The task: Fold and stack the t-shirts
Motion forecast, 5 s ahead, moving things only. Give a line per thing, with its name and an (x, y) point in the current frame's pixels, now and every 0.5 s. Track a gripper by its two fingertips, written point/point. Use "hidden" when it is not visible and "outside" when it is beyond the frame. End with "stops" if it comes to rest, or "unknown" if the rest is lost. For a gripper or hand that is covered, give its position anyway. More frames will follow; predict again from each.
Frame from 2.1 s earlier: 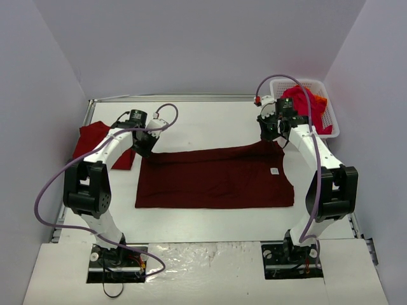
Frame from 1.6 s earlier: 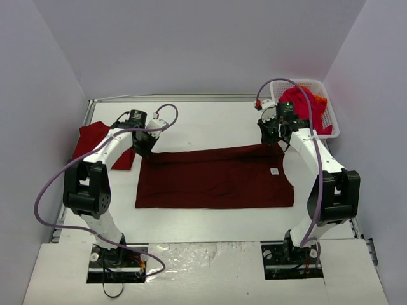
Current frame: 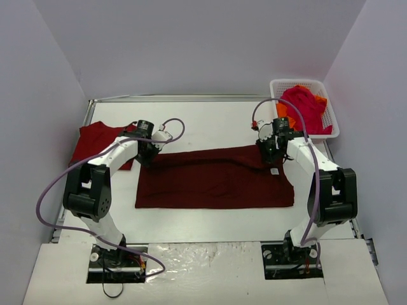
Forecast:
left gripper: (145, 168)/(148, 167) (146, 170)/(149, 170) (147, 172)/(150, 171) (142, 163)/(149, 160) (144, 160)/(153, 156) (149, 161)/(159, 156) (144, 159)/(153, 154) (138, 160)/(147, 153) stops
right gripper: (266, 165)/(268, 165) (265, 169)/(268, 169) (265, 172)/(267, 172) (265, 172)/(267, 172) (262, 174)/(267, 173) (258, 176)/(268, 175) (253, 154)/(263, 155) (248, 154)/(257, 152) (247, 157)/(256, 154) (246, 159)/(255, 157) (247, 161)/(252, 160)

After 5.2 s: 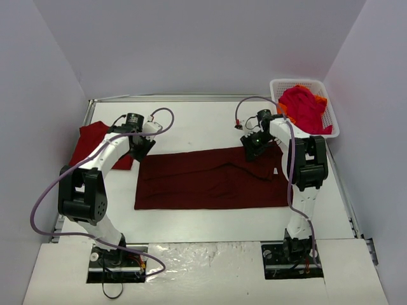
dark maroon t-shirt: (215, 179) (215, 179) (215, 179) (215, 179) (215, 179) (215, 179) (215, 179) (215, 179) (215, 179) (214, 178) (211, 172)
left gripper: (139, 162)/(148, 154) (137, 161)/(147, 154) (137, 161)/(147, 154) (137, 161)/(147, 154) (138, 161)/(147, 154) (138, 162)/(148, 155) (142, 166)/(149, 163) (145, 171)/(149, 170) (146, 174)/(148, 173) (143, 178)/(146, 176) (144, 180)/(146, 179)
right gripper: (248, 161)/(251, 160) (247, 156)/(249, 155) (243, 163)/(246, 162) (243, 169)/(246, 169) (239, 177)/(241, 176) (232, 186)/(236, 186) (247, 174)/(253, 173) (259, 173)/(265, 172) (265, 174)/(269, 174) (264, 171)/(267, 171) (259, 159)/(262, 159)

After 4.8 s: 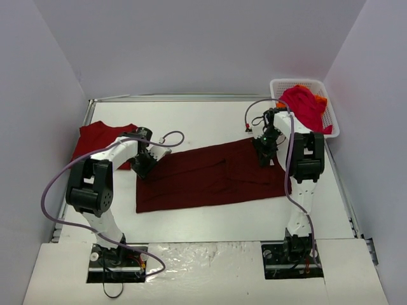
dark maroon t-shirt: (214, 175) (207, 167) (200, 159) (193, 152) (190, 149) (190, 149) (190, 149) (190, 149) (190, 149) (190, 149) (193, 151)
left gripper: (142, 179)/(144, 177) (146, 182)/(149, 180) (145, 178)/(148, 177) (139, 174)/(141, 172) (130, 169)/(133, 168) (122, 165)/(129, 164) (106, 162)/(115, 161) (95, 164)/(104, 163) (93, 167)/(103, 166) stops
right gripper: (263, 166)/(265, 166) (254, 148)/(257, 148) (246, 131)/(248, 131) (234, 126)/(237, 125) (222, 122)/(225, 122) (216, 115)/(222, 116) (205, 145)/(213, 148) (184, 177)/(192, 181) (173, 185)/(182, 188) (173, 184)/(179, 187) (179, 188)/(182, 189)

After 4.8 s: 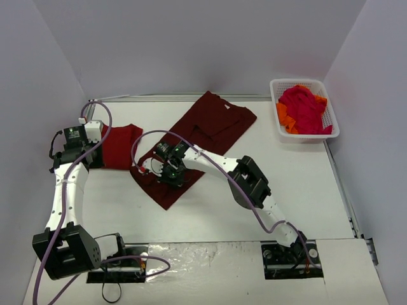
dark maroon t-shirt: (190, 149) (198, 154) (207, 157) (215, 160) (218, 160) (218, 160) (218, 160) (220, 154) (220, 148) stops
left gripper: (93, 168)/(104, 167) (94, 169)/(105, 168) (96, 168)/(107, 167) (98, 168)/(109, 167) (101, 169)/(112, 168) (106, 168)/(116, 167) stops
right gripper: (174, 184)/(177, 186) (188, 192)/(191, 194) (211, 198)/(214, 198) (228, 193)/(232, 193) (225, 164)/(232, 165) (237, 137)/(243, 137) (236, 134)/(240, 133) (234, 129)/(237, 129) (231, 125)/(234, 125) (226, 124)/(233, 125) (214, 136)/(222, 139)

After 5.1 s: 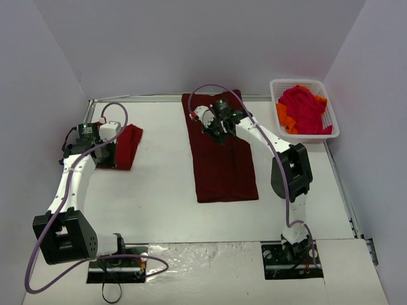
dark maroon t-shirt: (220, 147) (220, 147) (220, 147) (216, 145) stops
left gripper: (104, 167)/(115, 166) (105, 167)/(115, 166) (105, 167)/(116, 166) (105, 167)/(116, 166) (105, 168)/(116, 166) (116, 169)/(127, 166) (149, 186)/(156, 180) (177, 204)/(182, 196) (184, 203)/(187, 195) (186, 202)/(188, 194) (185, 199)/(186, 193)
right gripper: (214, 140)/(222, 144) (209, 149)/(216, 151) (205, 158)/(210, 159) (202, 155)/(205, 156) (199, 151)/(202, 152) (197, 153)/(206, 156) (230, 154)/(234, 151) (264, 160)/(261, 148) (268, 160)/(266, 149) stops

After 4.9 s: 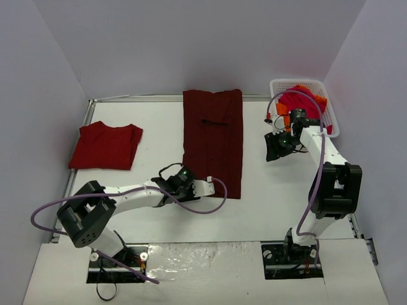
left gripper: (185, 200)/(187, 193) (183, 196)/(184, 194) (184, 195)/(186, 193) (181, 191)/(183, 189) (184, 189)/(186, 187) (184, 190)/(187, 188) (183, 190)/(186, 189) stops
right gripper: (267, 161)/(266, 150) (267, 162)/(266, 151) (256, 166)/(253, 154) (254, 181)/(250, 170) (246, 190)/(242, 180) (243, 196)/(238, 188) (240, 199)/(235, 193) stops

